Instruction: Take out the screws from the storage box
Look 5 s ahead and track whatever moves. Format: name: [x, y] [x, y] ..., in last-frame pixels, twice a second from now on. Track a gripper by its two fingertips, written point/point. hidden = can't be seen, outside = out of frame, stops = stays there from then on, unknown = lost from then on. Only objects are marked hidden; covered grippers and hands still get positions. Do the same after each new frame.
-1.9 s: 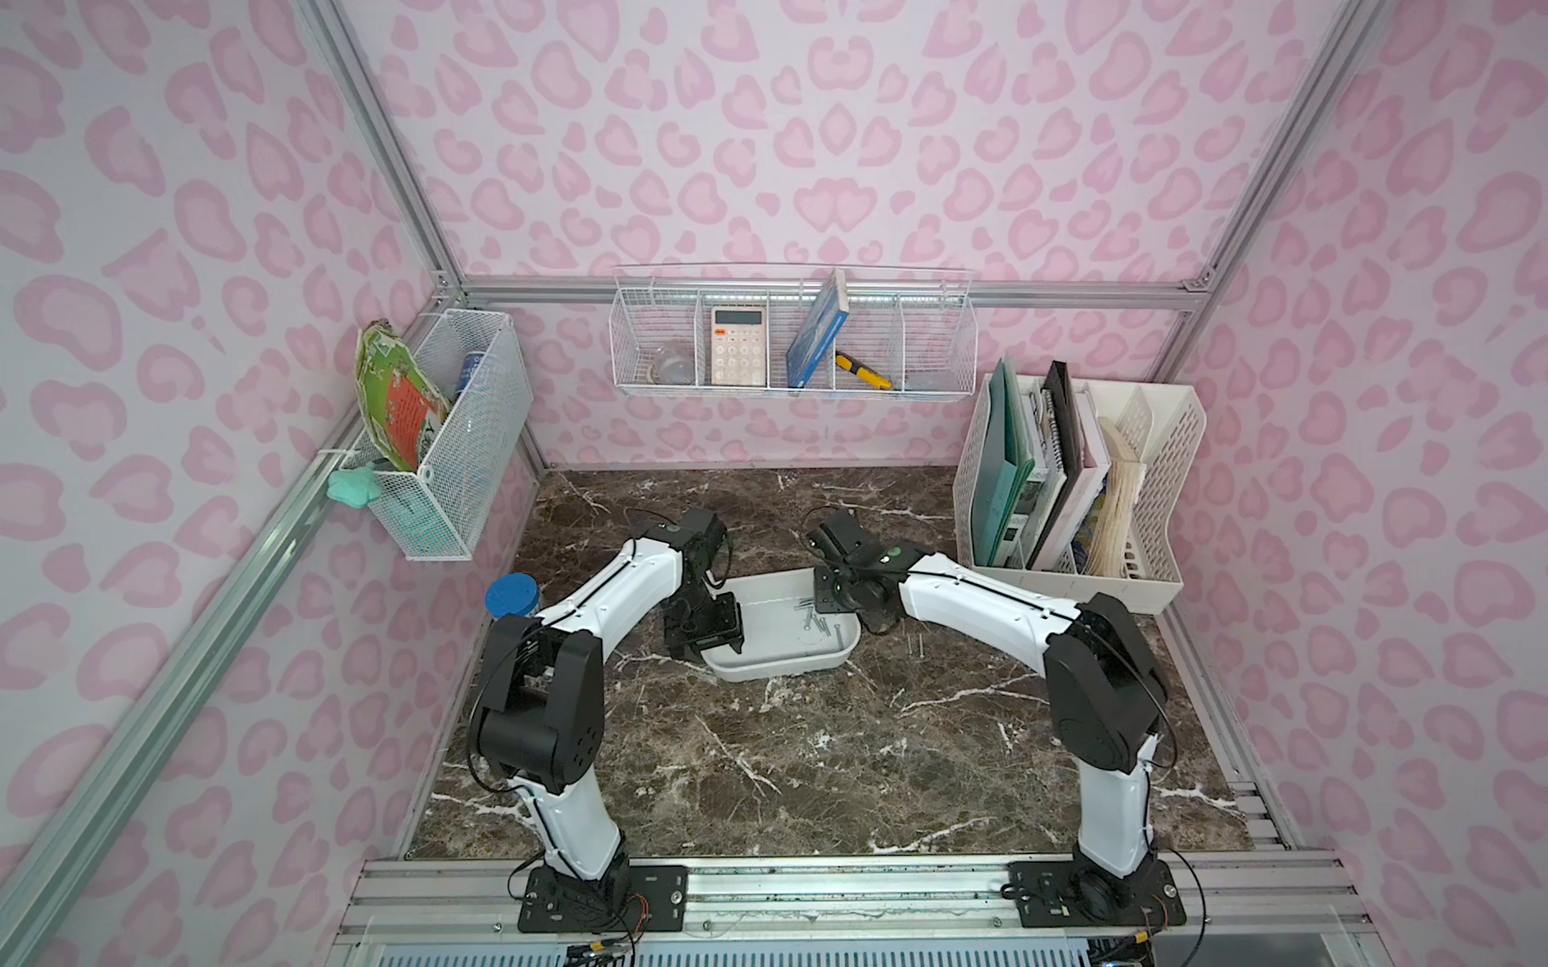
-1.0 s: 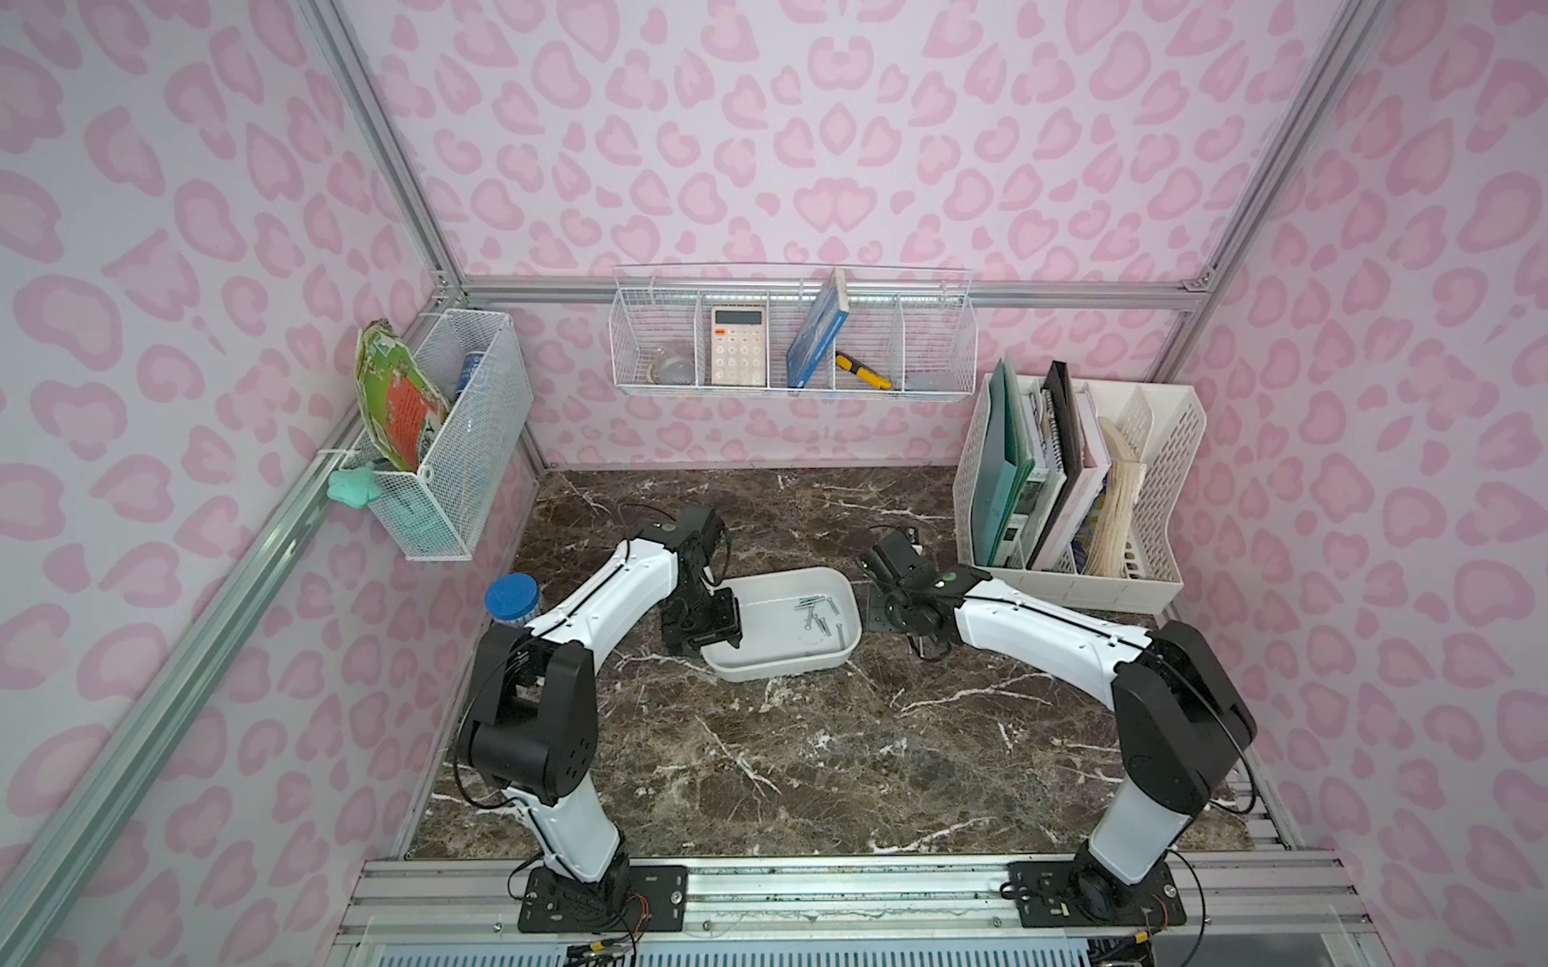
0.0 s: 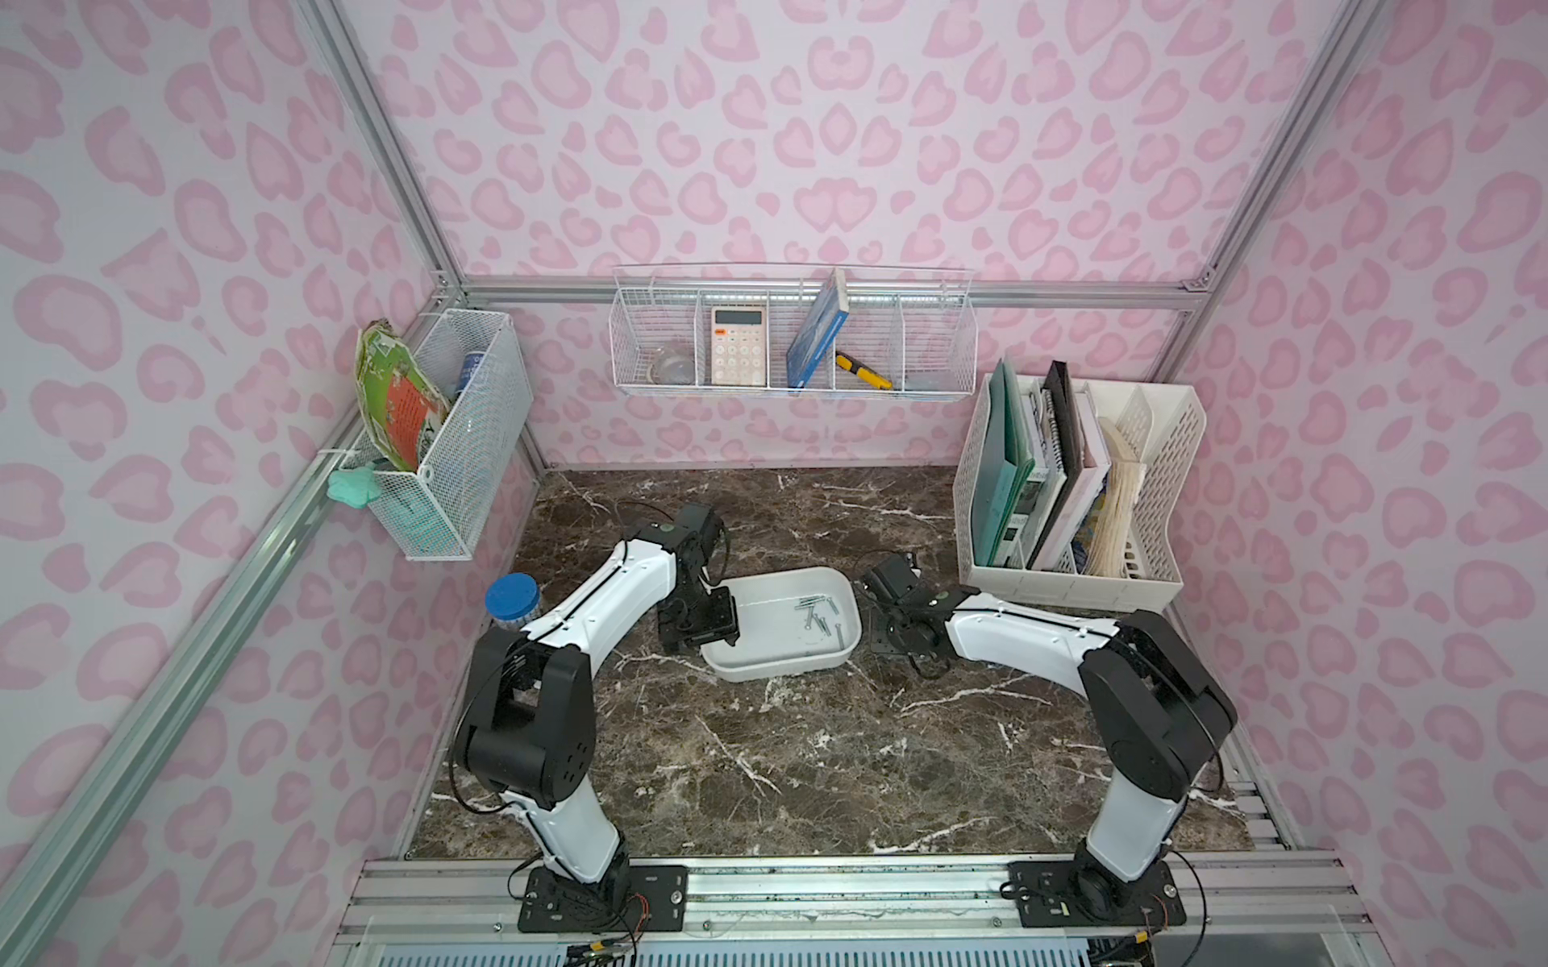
right gripper: [885, 638]/[895, 636] [827, 604]/[837, 604] [791, 612]/[801, 612] [793, 616]/[803, 618] [795, 615]/[805, 617] [796, 614]/[805, 616] [794, 610]/[804, 611] [791, 615]/[801, 613] [797, 621]/[807, 617] stops

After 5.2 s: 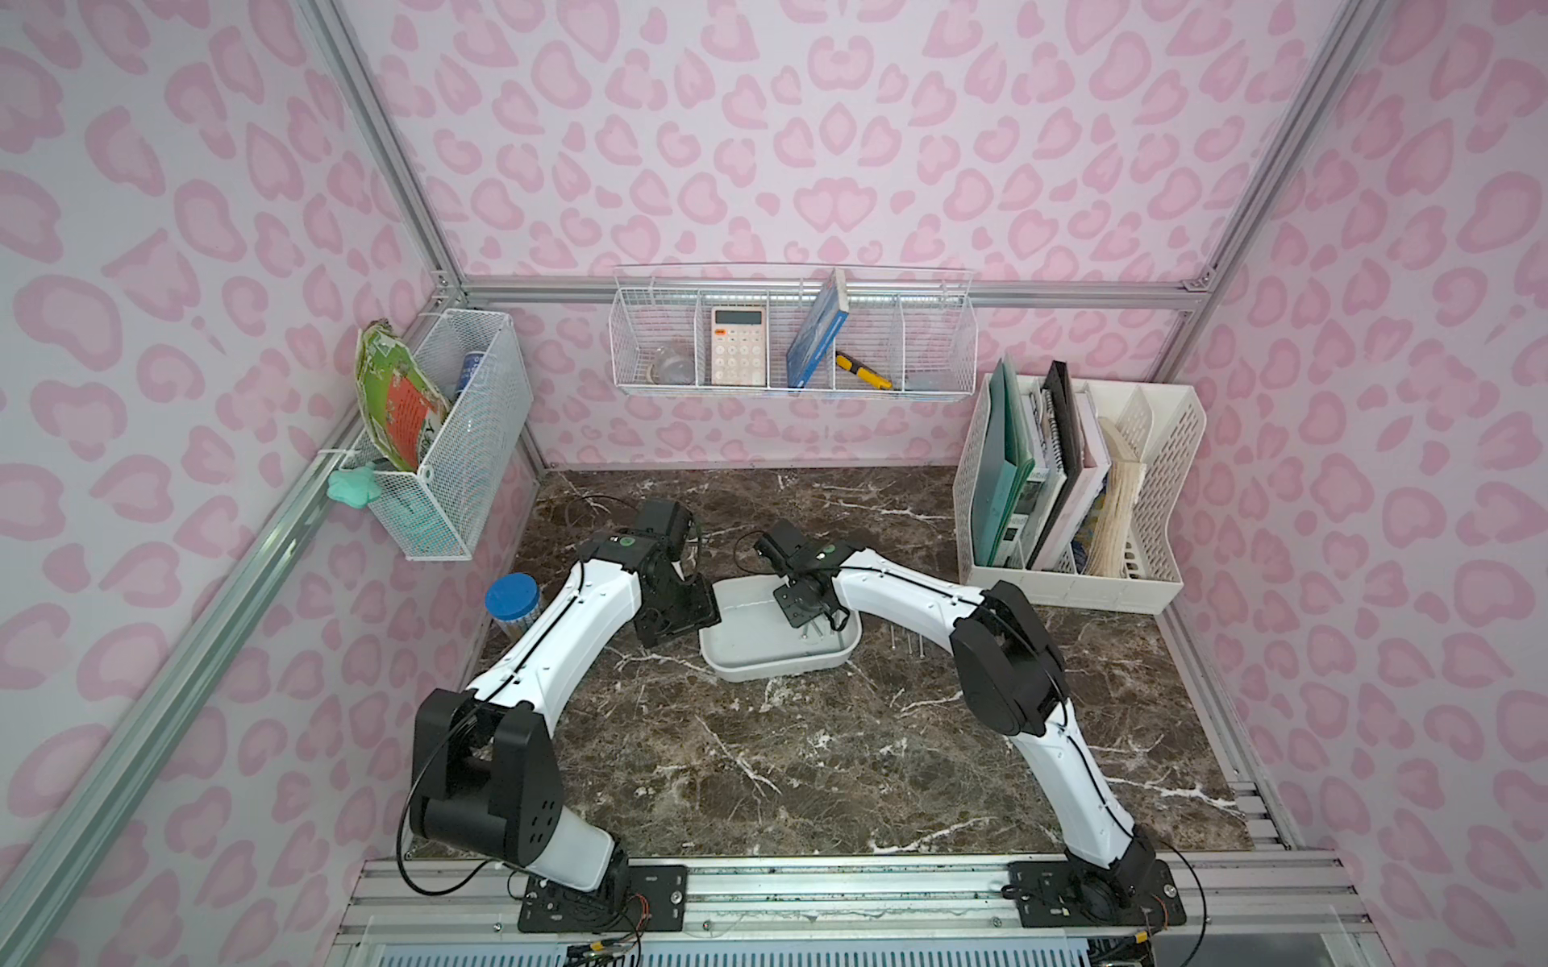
right gripper: [796, 626]/[805, 621] [801, 626]/[810, 621] [803, 626]/[808, 624] [803, 623]/[808, 620] [806, 617]/[811, 615] [851, 622]/[856, 622] [900, 645]/[905, 645] [895, 648]/[905, 645] [857, 635]/[866, 632] [818, 622]/[828, 619] [798, 626]/[808, 624]

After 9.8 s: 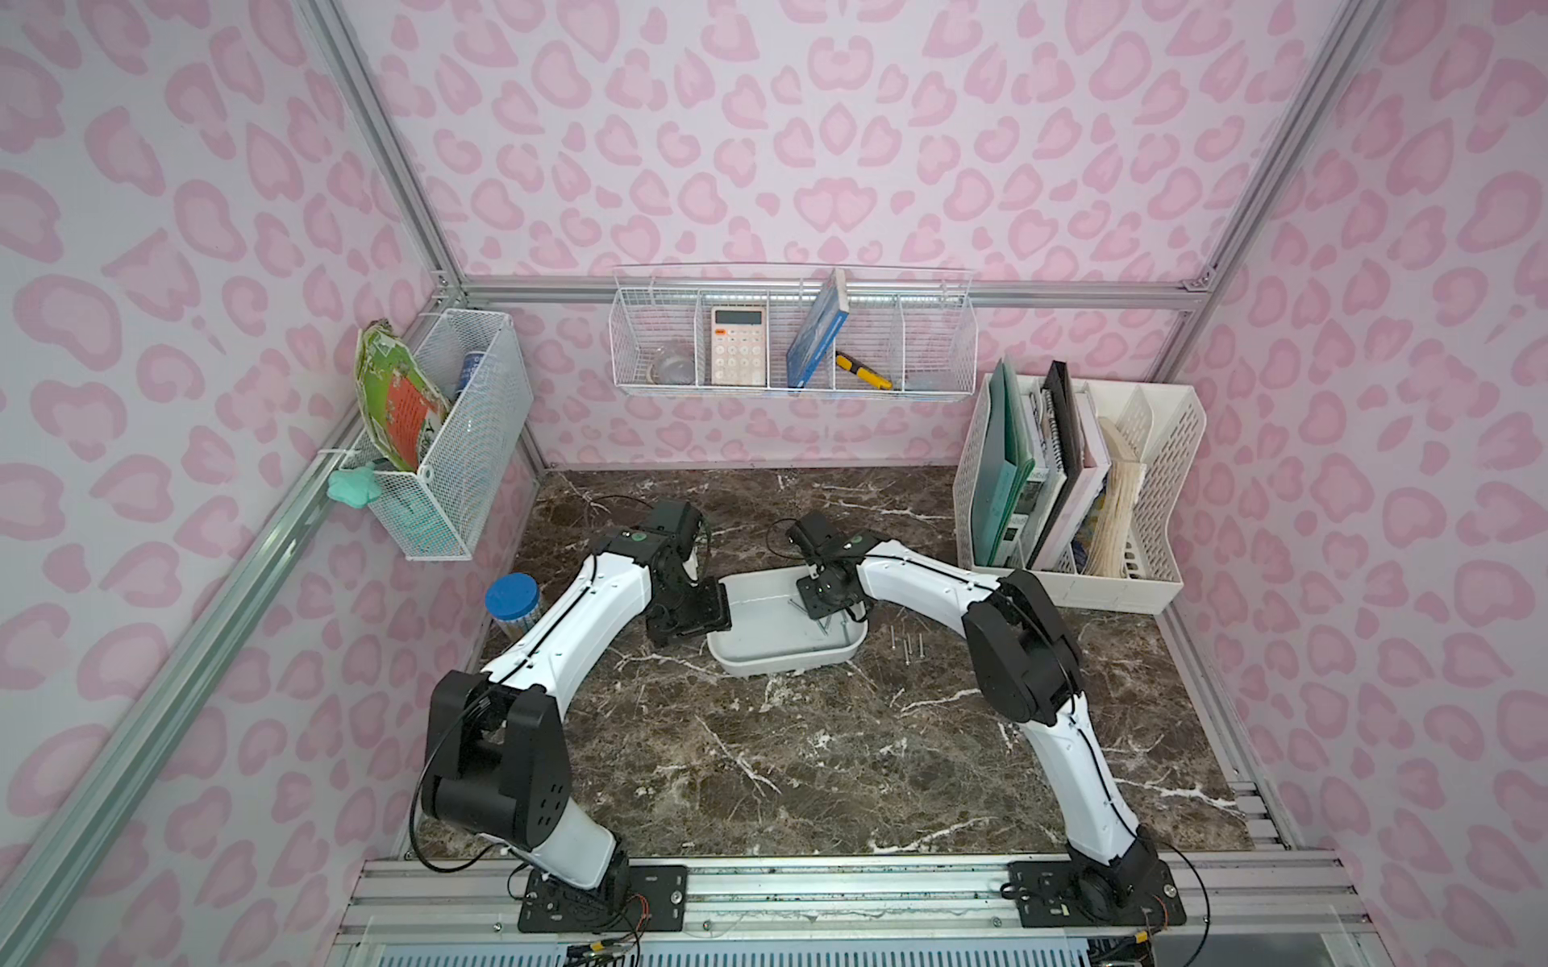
right gripper: [815, 619]/[825, 616] [807, 623]/[815, 620] [807, 624]/[813, 621] [807, 621]/[812, 618] [814, 614]/[819, 612] [871, 631]/[876, 631] [880, 644]/[885, 642] [883, 650]/[889, 647] [883, 649]/[892, 646] [836, 627]/[846, 624] [790, 612]/[800, 610]

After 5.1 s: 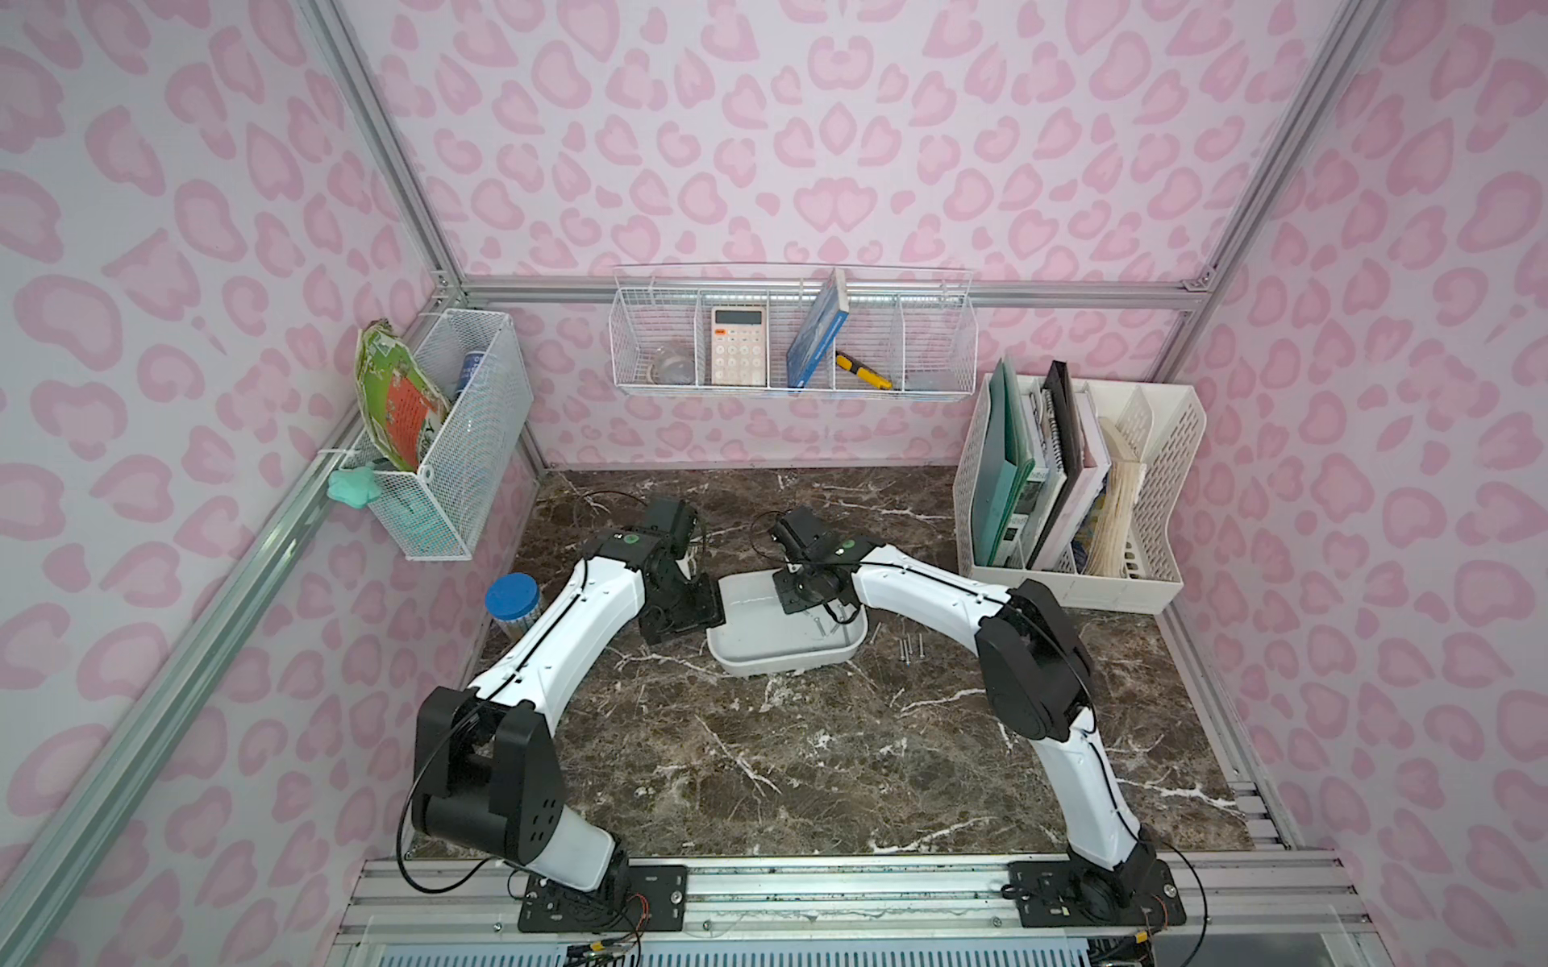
right gripper: [786, 614]/[796, 612] [786, 619]/[796, 616] [784, 619]/[789, 616] [784, 602]/[789, 600] [869, 627]/[874, 627] [877, 645]/[882, 645] [867, 654]/[873, 654] [862, 639]/[872, 639] [820, 618]/[830, 619] stops

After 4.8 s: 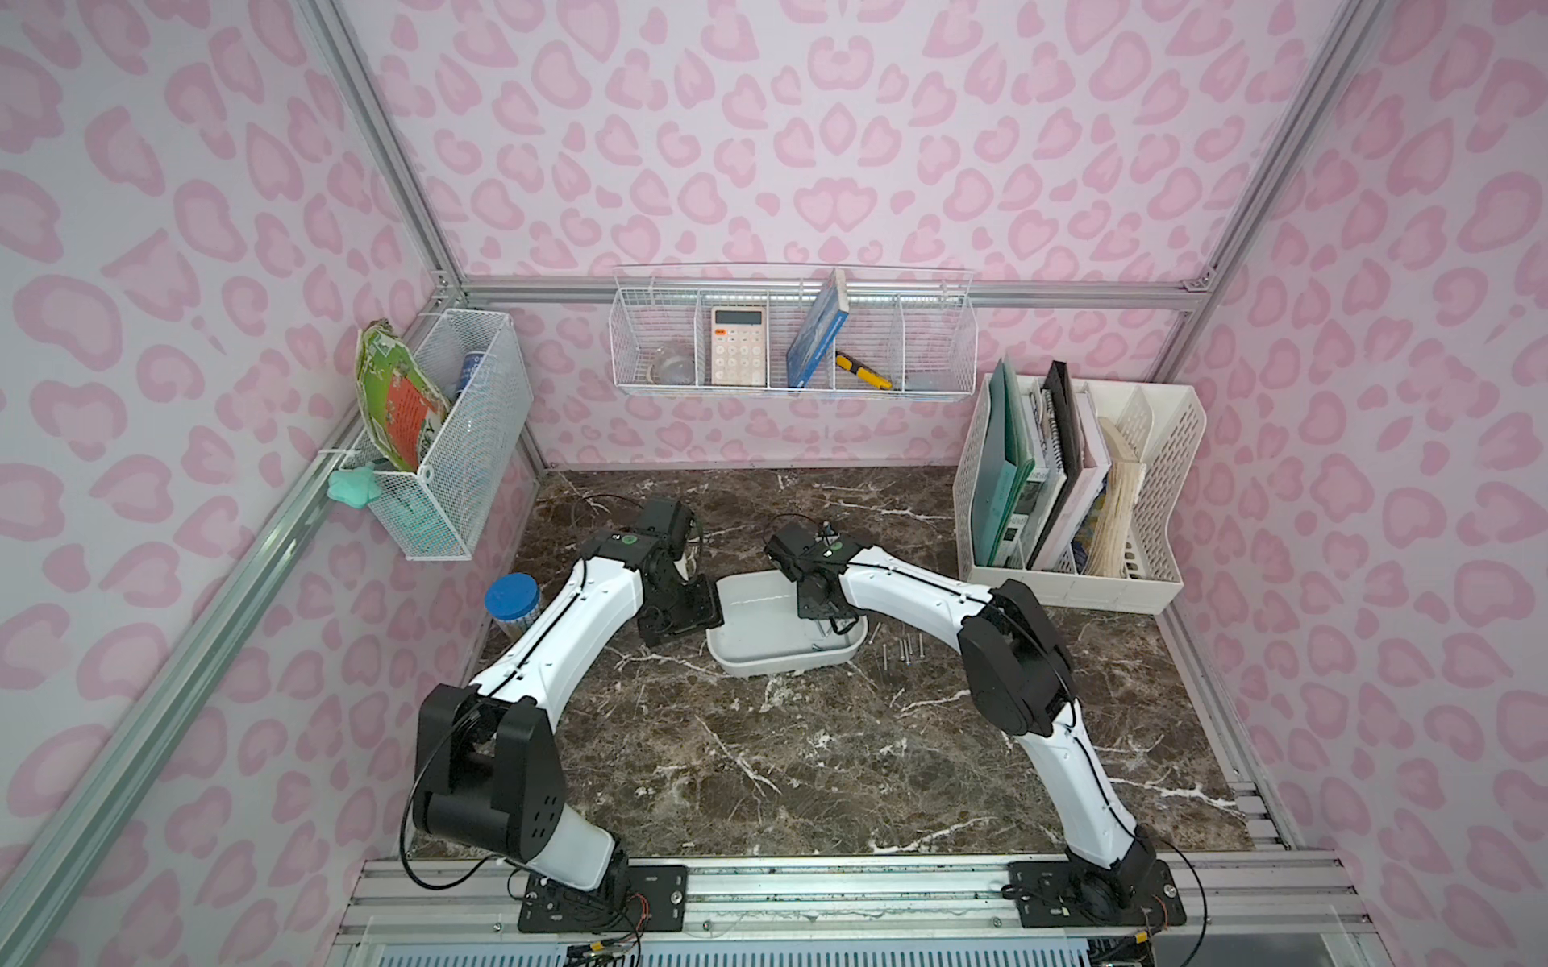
right gripper: [808, 619]/[817, 619] [810, 622]/[819, 622] [807, 616]/[817, 616] [804, 612]/[814, 612] [805, 613]/[813, 613] [804, 608]/[809, 608] [805, 610]/[810, 610] [805, 609]/[810, 609] [847, 618]/[852, 618] [886, 648]/[891, 648] [884, 659]/[890, 659]

